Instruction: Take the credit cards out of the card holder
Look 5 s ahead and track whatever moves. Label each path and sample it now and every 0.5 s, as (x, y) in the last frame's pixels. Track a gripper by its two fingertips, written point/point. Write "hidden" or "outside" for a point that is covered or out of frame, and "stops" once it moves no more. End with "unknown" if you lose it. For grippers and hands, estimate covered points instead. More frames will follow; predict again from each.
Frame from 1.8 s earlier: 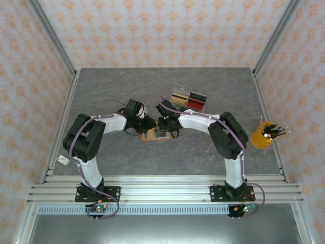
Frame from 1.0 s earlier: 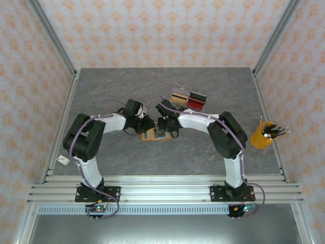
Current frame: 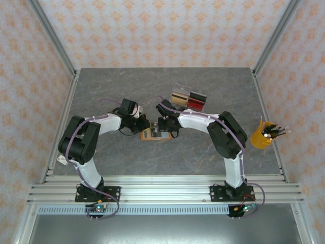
black credit card: (156, 130) (156, 130) (156, 130) (156, 130) (149, 130) (148, 122) (152, 111) (153, 107) (155, 110) (174, 97) (194, 85)
robot's left gripper: (150, 127)/(150, 127) (150, 128)/(150, 128) (150, 128)/(150, 128) (151, 129)/(153, 128) (147, 128)/(147, 127) (140, 120)/(140, 119) (147, 108)/(147, 108) (148, 105)/(148, 105) (143, 111)/(146, 107) (109, 117)/(127, 112) (100, 118)/(119, 113)
robot's right gripper: (162, 128)/(165, 129) (160, 129)/(162, 129) (159, 130)/(162, 130) (159, 130)/(162, 130) (159, 130)/(162, 130) (158, 122)/(164, 124) (156, 106)/(161, 113) (155, 104)/(157, 108) (157, 108)/(157, 108) (177, 98)/(177, 98) (199, 83)/(199, 83)

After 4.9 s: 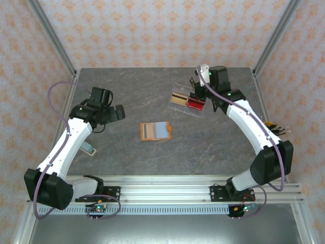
black credit card: (194, 84) (195, 89) (196, 95) (196, 96) (196, 97) (197, 96) stops
robot's left gripper: (100, 118)/(120, 113) (101, 118)/(121, 113) (103, 118)/(122, 114) (104, 118)/(123, 114) (105, 119)/(124, 114) (106, 119)/(124, 115) (107, 119)/(126, 115) (115, 121)/(132, 116) (134, 128)/(146, 123) (141, 132)/(147, 129) (142, 132)/(147, 129)
robot's right gripper: (196, 85)/(196, 85) (197, 93)/(197, 93) (198, 92)/(198, 92) (197, 93)/(197, 93) (198, 95)/(198, 95) (198, 95)/(198, 95) (197, 95)/(199, 91) (194, 90)/(198, 89) (164, 118)/(168, 118) (158, 130)/(163, 130) (159, 130)/(163, 130)

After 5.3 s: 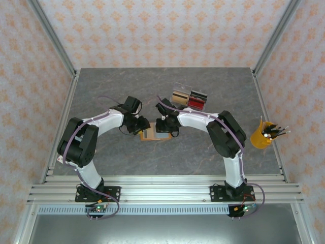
gold credit card: (148, 131) (148, 131) (149, 131) (149, 131) (151, 130) (154, 130) (156, 131) stops
robot's left gripper: (143, 131)/(148, 128) (142, 132)/(149, 129) (142, 132)/(148, 130) (143, 132)/(147, 131) (148, 127)/(151, 126) (152, 126)/(154, 125) (157, 128)/(160, 126) (150, 127)/(153, 125) (150, 131)/(153, 129) (153, 130)/(156, 128) (154, 129)/(156, 128)
robot's right gripper: (159, 130)/(163, 130) (159, 131)/(163, 131) (158, 130)/(162, 130) (158, 130)/(162, 130) (158, 130)/(162, 130) (161, 129)/(165, 129) (167, 124)/(171, 125) (166, 124)/(169, 125) (163, 129)/(165, 130) stops

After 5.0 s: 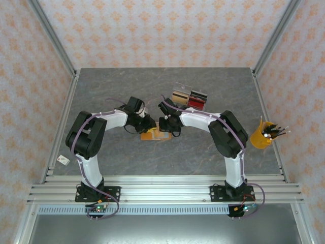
gold credit card: (158, 131) (155, 129) (148, 124) (154, 111) (158, 107) (162, 103) (169, 97) (181, 87) (180, 94) (179, 96) (180, 97)
robot's left gripper: (154, 129)/(156, 128) (152, 127)/(152, 127) (144, 121)/(144, 121) (150, 107)/(150, 107) (151, 104)/(151, 104) (149, 107)/(150, 105) (114, 117)/(130, 109) (104, 119)/(122, 113) (104, 120)/(122, 114) stops
robot's right gripper: (162, 130)/(165, 130) (162, 130)/(165, 130) (161, 120)/(167, 122) (158, 105)/(163, 110) (157, 103)/(159, 107) (160, 107)/(160, 107) (176, 96)/(176, 96) (185, 86)/(185, 86) (180, 93)/(180, 93) stops

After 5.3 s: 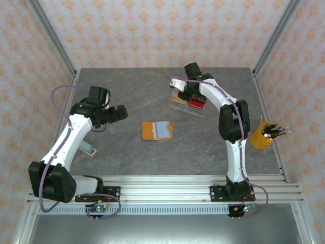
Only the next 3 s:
robot's left gripper: (106, 121)/(124, 115) (106, 121)/(124, 115) (97, 118)/(115, 112) (84, 120)/(103, 111) (84, 126)/(103, 119) (93, 116)/(112, 114) (98, 116)/(116, 114)
robot's right gripper: (180, 96)/(181, 94) (179, 94)/(182, 90) (196, 96)/(206, 94) (215, 106)/(235, 107) (226, 114)/(244, 120) (220, 111)/(238, 116) (220, 112)/(237, 116)

